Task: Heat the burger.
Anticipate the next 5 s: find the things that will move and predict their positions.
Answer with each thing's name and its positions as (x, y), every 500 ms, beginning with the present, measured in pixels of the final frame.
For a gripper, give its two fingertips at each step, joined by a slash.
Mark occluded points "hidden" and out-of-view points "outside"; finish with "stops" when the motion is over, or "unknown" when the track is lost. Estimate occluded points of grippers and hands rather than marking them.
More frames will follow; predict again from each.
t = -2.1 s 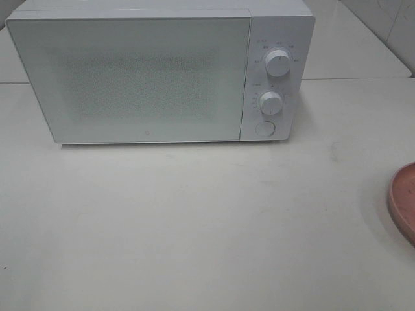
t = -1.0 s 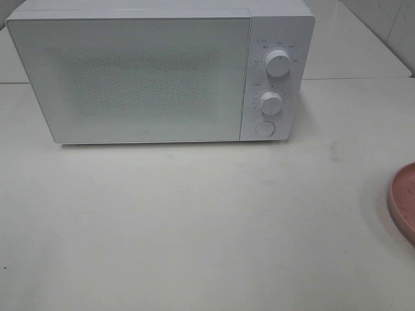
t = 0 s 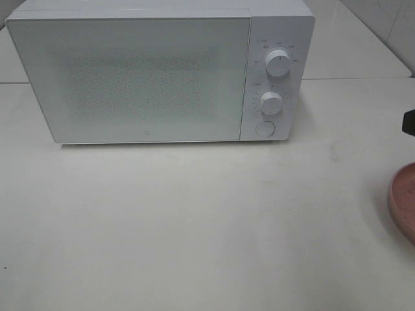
black robot gripper: (403, 128)/(407, 115) (375, 130)/(382, 116) (347, 124)/(365, 102) (310, 139)/(319, 116) (279, 161)/(291, 128) (259, 181)/(272, 145) (263, 175)/(269, 145) (277, 168)/(278, 136) (290, 169)/(289, 135) (290, 158)/(290, 146) (286, 160)/(286, 154)

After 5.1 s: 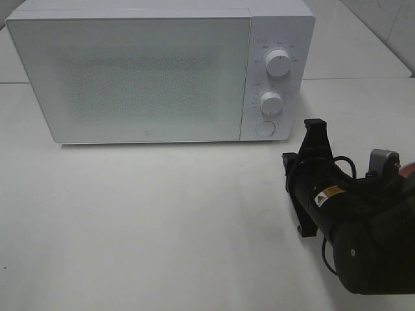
white microwave door: (139, 80) (139, 80) (139, 80) (139, 80) (139, 80) (139, 80) (132, 99) (95, 134) (73, 148) stops
black robot gripper: (285, 161)/(285, 155) (277, 148)/(276, 143) (274, 133)/(274, 129) (267, 135)/(267, 130) (261, 131)/(261, 126) (261, 131)/(261, 126) (261, 128)/(261, 124) (261, 128)/(261, 124) (261, 130)/(261, 126) (261, 143)/(261, 139) (262, 156)/(263, 152)

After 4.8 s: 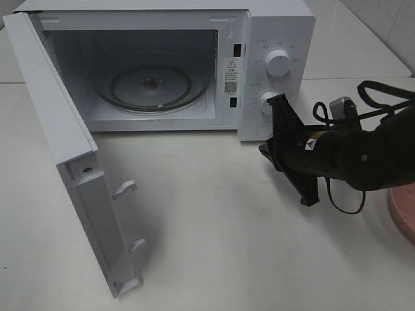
black robot gripper: (261, 150)/(261, 146) (265, 165)/(267, 161) (270, 180)/(272, 170) (318, 219)/(341, 226) (347, 218)/(373, 223) (365, 210)/(390, 209) (383, 203)/(406, 197) (391, 205)/(412, 197) (393, 215)/(411, 204) (395, 225)/(410, 212) (404, 221)/(412, 209)

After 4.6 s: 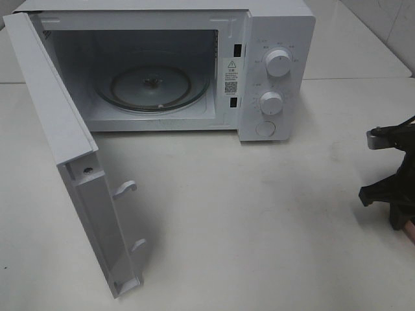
pink plate: (412, 204) hidden hidden hidden hidden hidden hidden hidden hidden (361, 158) (310, 159)
burger: hidden hidden hidden hidden hidden hidden hidden (410, 167) (386, 141) (355, 121) (292, 124)
black robot gripper: (396, 227)/(410, 214) (406, 220)/(413, 208) (414, 216)/(414, 205) (413, 221)/(414, 210) (413, 226)/(414, 216) (408, 237)/(412, 227) (397, 243)/(400, 232) (387, 240)/(391, 229) (382, 217)/(384, 205) (371, 198)/(372, 186) (330, 199)/(331, 188)

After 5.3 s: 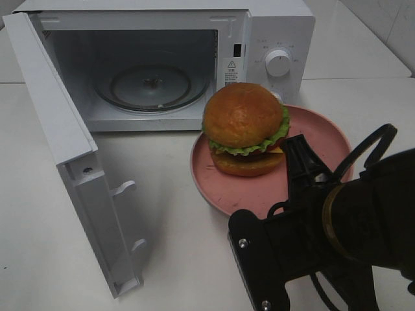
pink plate: (272, 162) (229, 175) (238, 157) (234, 157) (224, 153) (215, 149) (193, 145) (170, 141) (153, 121) (145, 108) (142, 97)
burger: (246, 129) (201, 140) (211, 125) (206, 128) (198, 123) (190, 119) (171, 117) (148, 116) (134, 97) (130, 83) (129, 72)
black robot gripper: (298, 202)/(300, 190) (265, 214)/(268, 202) (274, 190)/(277, 179) (276, 186)/(279, 175) (271, 179)/(274, 168) (266, 171)/(269, 161) (239, 163)/(242, 154) (207, 155)/(210, 145) (180, 130)/(183, 122) (168, 114)/(170, 106) (160, 103)/(163, 96)

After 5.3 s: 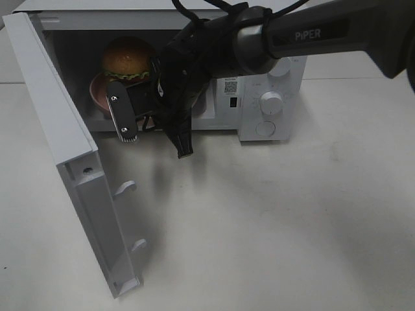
black robot gripper: (158, 98)/(160, 90) (151, 95)/(153, 87) (154, 95)/(156, 84) (156, 115)/(156, 78) (169, 134)/(167, 71) (189, 144)/(185, 67) (217, 151)/(215, 71) (259, 163)/(264, 88) (315, 171)/(322, 120) (370, 179)/(379, 152) (403, 184)/(414, 171)

